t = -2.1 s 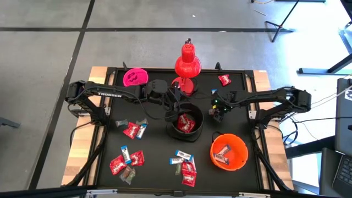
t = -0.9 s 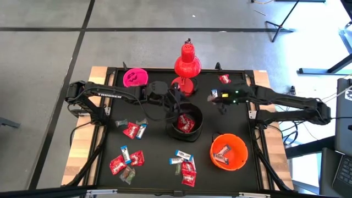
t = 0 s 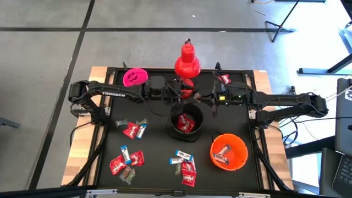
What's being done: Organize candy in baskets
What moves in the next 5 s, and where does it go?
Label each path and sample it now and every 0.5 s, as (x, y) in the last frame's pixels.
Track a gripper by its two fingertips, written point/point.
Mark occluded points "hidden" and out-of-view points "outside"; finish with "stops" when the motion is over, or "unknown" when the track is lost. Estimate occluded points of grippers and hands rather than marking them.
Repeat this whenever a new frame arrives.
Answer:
clear-wrapped green candy: (197, 96) (196, 96) (194, 97) (187, 96) (171, 92) hidden hidden hidden hidden hidden hidden
left gripper: (195, 97)/(195, 89) (195, 98)/(195, 92) (195, 99)/(195, 95) (189, 97)/(188, 95) (172, 93)/(171, 91) (145, 81)/(144, 80) (141, 80)/(136, 76) (147, 76)/(141, 69) (151, 76)/(148, 68) (154, 81)/(152, 73) (157, 86)/(156, 78)
right gripper: (197, 99)/(197, 97) (196, 100)/(196, 97) (194, 100)/(194, 98) (194, 100)/(195, 95) (197, 99)/(199, 89) (198, 98)/(201, 87) (199, 97)/(202, 86) (207, 95)/(212, 88) (212, 96)/(219, 92) (212, 97)/(218, 93) (213, 98)/(217, 95)

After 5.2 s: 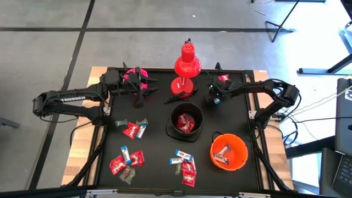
blue and white candy bar: (215, 97) (218, 96) (221, 90) (218, 99) (225, 125) (230, 147) (224, 151) (218, 150) stops
left gripper: (158, 89)/(158, 80) (158, 87)/(158, 79) (161, 83)/(158, 74) (166, 82)/(163, 75) (166, 89)/(165, 81) (167, 94)/(167, 87) (168, 96)/(167, 88) stops
right gripper: (213, 98)/(217, 96) (216, 97)/(221, 95) (219, 91)/(222, 89) (217, 100)/(219, 97) (224, 126)/(225, 123) (229, 148)/(229, 145) (227, 151)/(224, 146) (224, 140)/(220, 132) (227, 109)/(226, 100) (223, 89)/(226, 81) (221, 85)/(226, 76)

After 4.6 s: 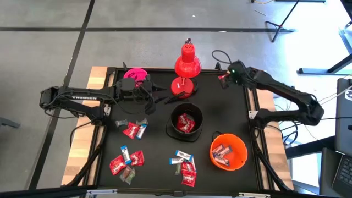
red candy packet: (224, 80) (224, 80) (224, 80) (224, 82) (222, 92) (219, 99) (215, 100) (208, 103) (198, 110) (183, 119) (180, 120)
left gripper: (168, 97)/(167, 89) (168, 98)/(167, 90) (168, 99)/(167, 91) (168, 100)/(167, 91) (168, 100)/(167, 92) (168, 100)/(167, 92) (168, 101)/(167, 93) (168, 100)/(167, 92) (168, 101)/(167, 94) (165, 105)/(165, 97) (149, 116)/(152, 109)
right gripper: (221, 86)/(225, 78) (221, 84)/(226, 77) (222, 83)/(225, 78) (223, 84)/(225, 81) (222, 93)/(223, 90) (219, 101)/(219, 98) (215, 101)/(215, 99) (208, 105)/(208, 102) (198, 112)/(198, 110) (195, 116)/(195, 109) (195, 115)/(197, 106)

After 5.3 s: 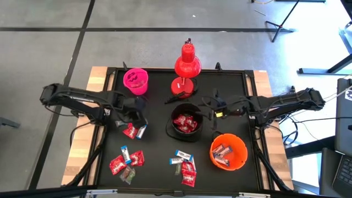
clear-wrapped green candy: (142, 122) (142, 122) (144, 122) hidden hidden hidden hidden hidden hidden (139, 83) (139, 83)
left gripper: (137, 124)/(143, 117) (139, 125)/(144, 118) (140, 126)/(145, 119) (142, 123)/(144, 120) (146, 114)/(147, 111) (146, 95)/(146, 92) (139, 82)/(138, 80) (138, 83)/(134, 79) (138, 87)/(132, 80) (129, 98)/(128, 88) (119, 120)/(124, 113)

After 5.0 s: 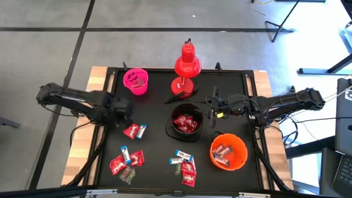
clear-wrapped dark candy: (122, 123) hidden hidden hidden hidden hidden hidden (136, 83) stops
left gripper: (119, 120)/(124, 113) (119, 126)/(125, 119) (121, 125)/(124, 121) (126, 115)/(127, 112) (134, 99)/(134, 96) (139, 84)/(138, 82) (139, 78)/(135, 75) (138, 90)/(133, 84) (131, 113)/(133, 107) (127, 129)/(134, 122) (128, 133)/(135, 127)

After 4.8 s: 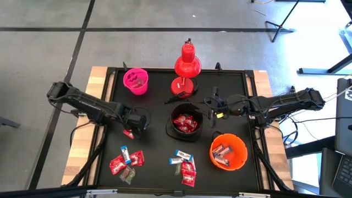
red candy packet: (131, 130) (131, 130) (141, 126) (151, 122) (161, 118) (174, 117) (186, 115) (185, 120) stops
left gripper: (128, 133)/(135, 126) (129, 133)/(134, 128) (139, 128)/(143, 124) (149, 124)/(151, 121) (159, 119)/(160, 117) (173, 118)/(173, 116) (184, 117)/(185, 114) (181, 121)/(184, 111) (155, 122)/(158, 113) (141, 139)/(148, 131) (137, 143)/(145, 136)

